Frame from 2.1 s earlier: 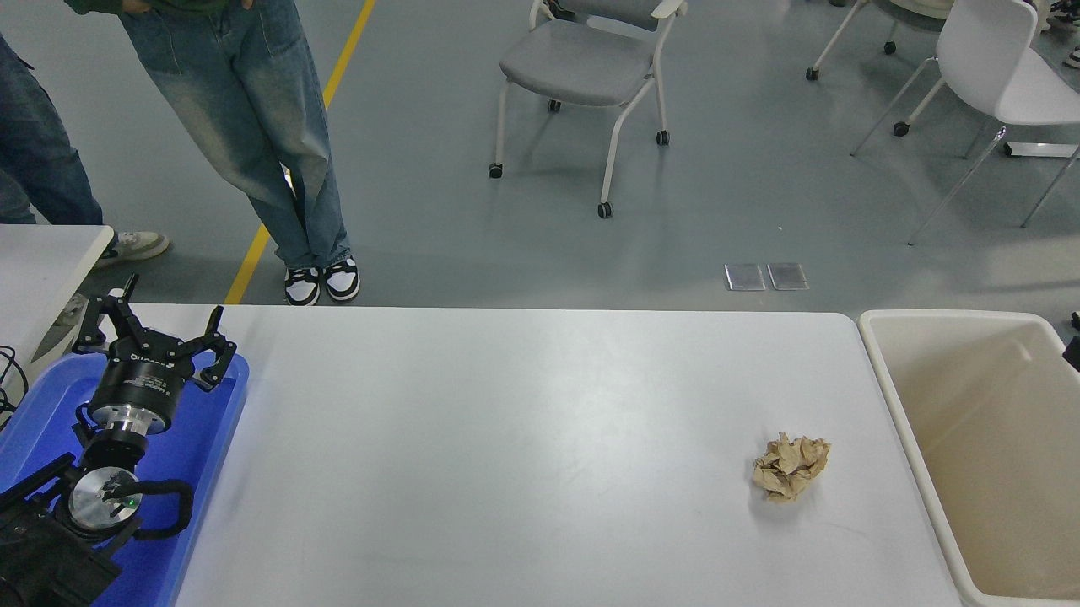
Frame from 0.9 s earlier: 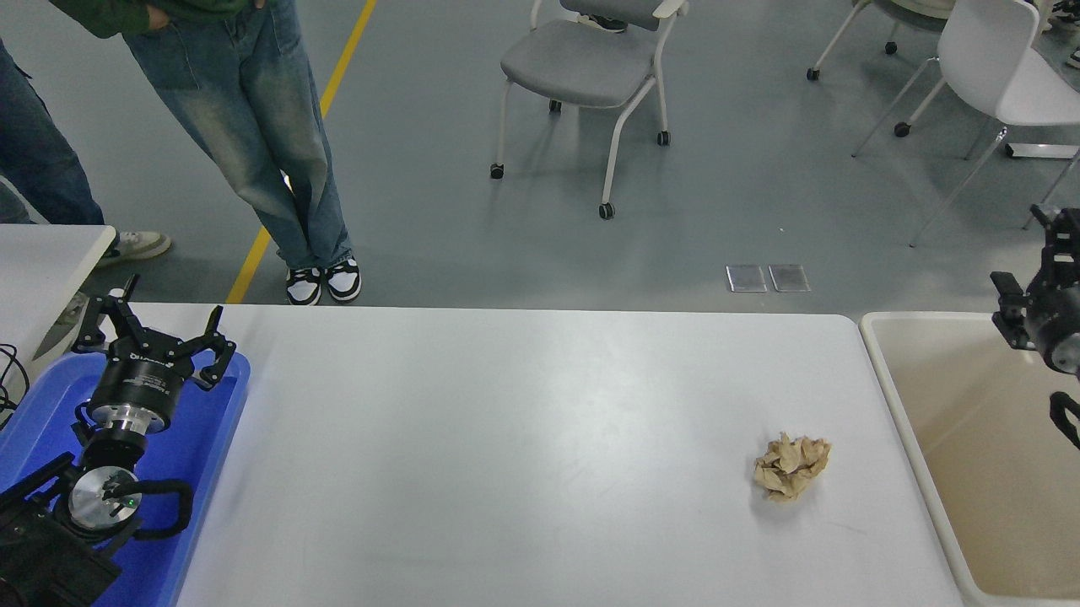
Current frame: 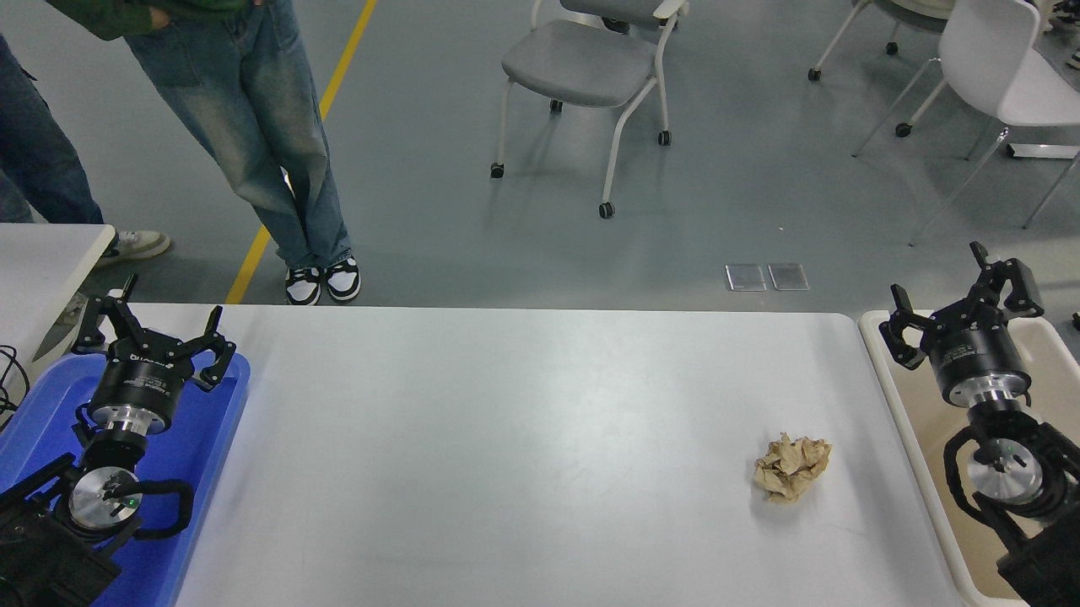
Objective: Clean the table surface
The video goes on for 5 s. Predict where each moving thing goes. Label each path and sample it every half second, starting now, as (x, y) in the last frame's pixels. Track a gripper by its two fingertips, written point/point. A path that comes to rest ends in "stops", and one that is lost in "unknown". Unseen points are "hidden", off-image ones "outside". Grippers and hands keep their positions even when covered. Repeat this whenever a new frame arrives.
robot's right gripper: (982, 244)/(906, 282) (974, 257)/(901, 293) (938, 259)/(871, 299) (901, 227)/(850, 285) (826, 272)/(811, 342) (755, 347)/(780, 409) (766, 428)/(812, 483) (757, 434)/(804, 487) (752, 429)/(799, 479) (749, 442)/(779, 472) (761, 449)/(762, 450)

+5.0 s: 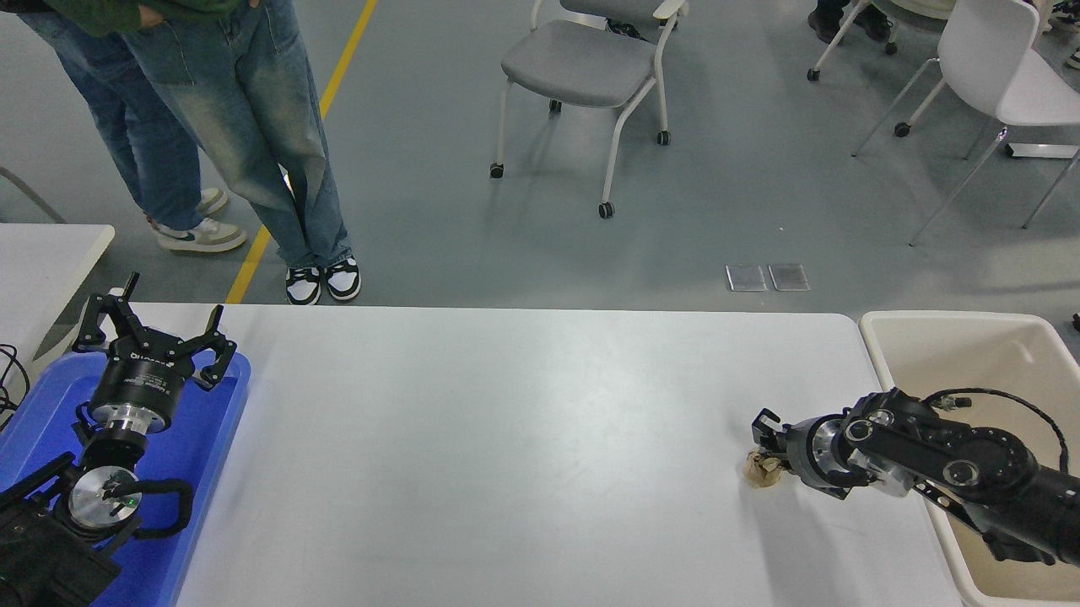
crumpled brown paper ball: (776, 464) (790, 452) (841, 430) (901, 390) (968, 371) (993, 387) (1001, 401) (1016, 417) (1028, 423) (967, 462) hidden
robot's right gripper: (761, 450)/(762, 450) (779, 438)/(779, 438) (829, 414)/(829, 414) (889, 374)/(889, 374) (963, 351)/(963, 351) (996, 373)/(996, 373) (1001, 387)/(1001, 387) (1022, 406)/(1022, 406) (1034, 403)/(1042, 416) (1035, 378)/(1066, 441) (1040, 370)/(1059, 435)

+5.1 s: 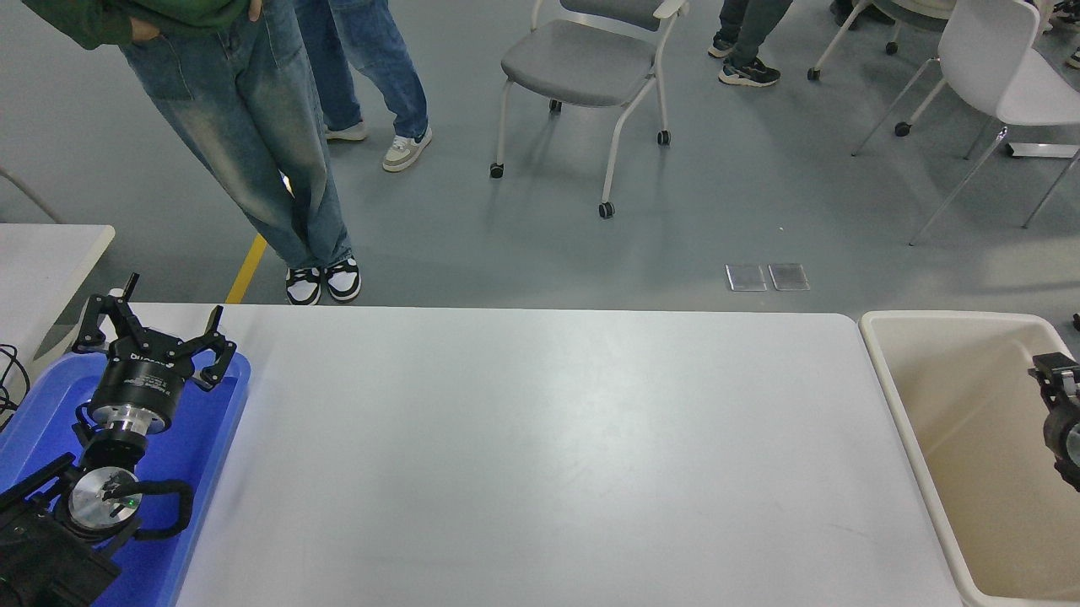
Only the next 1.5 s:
robot's right gripper: (1041, 360)/(1054, 425) (1055, 290)/(1022, 353) (1024, 230)/(961, 287) (960, 236)/(884, 276)

